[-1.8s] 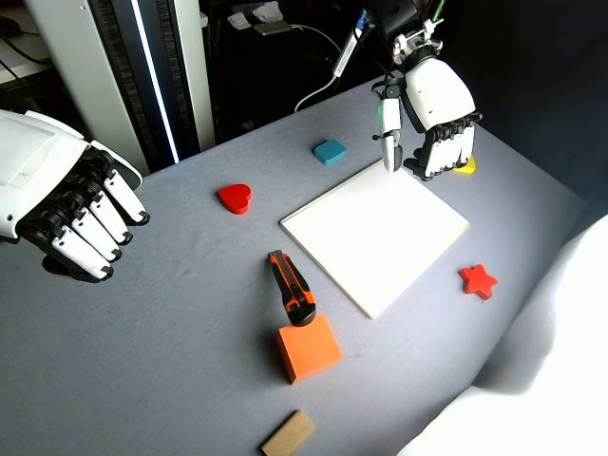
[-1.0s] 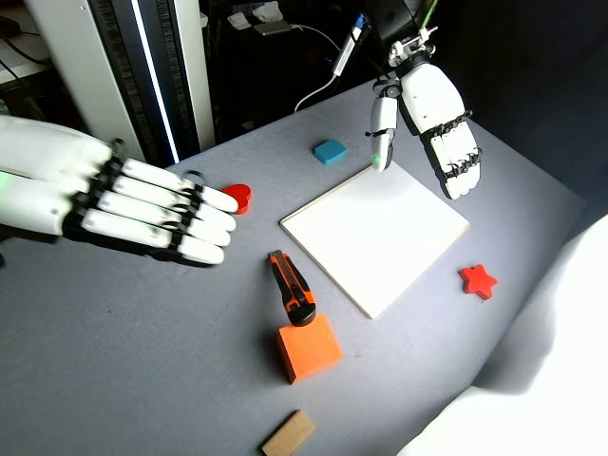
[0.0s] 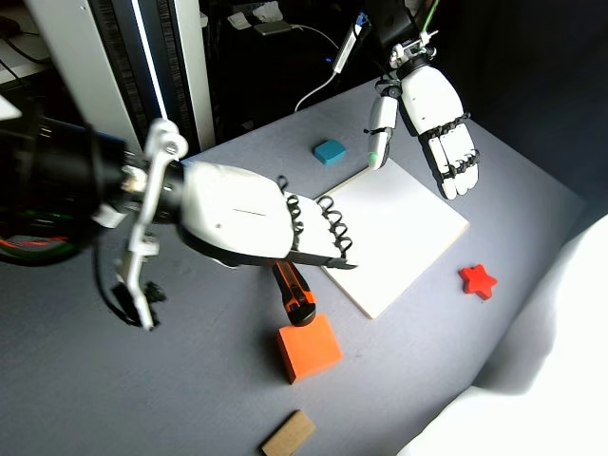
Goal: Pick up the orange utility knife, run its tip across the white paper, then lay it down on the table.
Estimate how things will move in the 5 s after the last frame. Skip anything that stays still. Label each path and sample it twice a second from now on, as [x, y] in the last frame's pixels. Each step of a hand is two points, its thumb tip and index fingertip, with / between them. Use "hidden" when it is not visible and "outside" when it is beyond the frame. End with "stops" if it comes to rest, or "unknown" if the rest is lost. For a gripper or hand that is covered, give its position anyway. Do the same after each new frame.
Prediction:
orange and black utility knife: [293, 289] [293, 289] [293, 289] [293, 289] [293, 289] [293, 289] hidden hidden hidden [366, 202] [383, 191]
orange cube: [310, 349] [310, 349] [310, 349] [310, 349] [310, 349] [310, 349] [280, 352] [258, 356] stops
left robot hand: [267, 233]/[354, 219] [265, 261]/[355, 242] [265, 280]/[356, 260] [269, 287]/[356, 268] [270, 292]/[354, 274] [272, 294]/[354, 280] [283, 293]/[320, 286] [301, 281]/[323, 270] [341, 276]/[365, 248] [367, 251]/[396, 215] [394, 228]/[420, 193]
right robot hand: [374, 168]/[449, 198] [374, 169]/[447, 198] [373, 169]/[446, 198] [374, 169]/[446, 198] [375, 170]/[447, 198] [375, 171]/[447, 199] [375, 172]/[447, 200] [380, 173]/[451, 200] [387, 173]/[456, 199] [401, 171]/[468, 198] [422, 175]/[488, 195]

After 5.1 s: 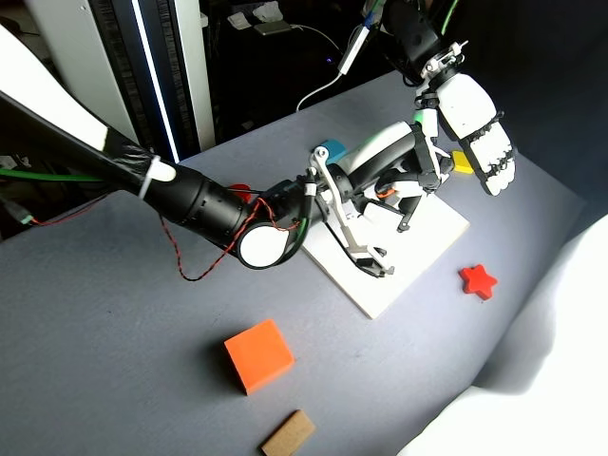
orange and black utility knife: [388, 188] [386, 193] [380, 199] [362, 206] [338, 213] [320, 215] [302, 218] [281, 237] [259, 253] [267, 270] [277, 278]
left robot hand: [400, 224]/[425, 189] [396, 229]/[422, 193] [389, 233]/[416, 196] [371, 241]/[398, 202] [348, 252]/[377, 209] [332, 254]/[365, 210] [314, 251]/[352, 212] [285, 248]/[304, 225] [264, 259]/[280, 241] [256, 263]/[295, 256] [254, 258]/[313, 249]
right robot hand: [427, 177]/[493, 194] [422, 177]/[490, 196] [420, 178]/[488, 197] [419, 178]/[487, 197] [418, 179]/[486, 198] [417, 181]/[486, 200] [392, 185]/[461, 212] [346, 187]/[413, 224] [339, 187]/[407, 226] [342, 188]/[412, 225] [344, 188]/[414, 225]

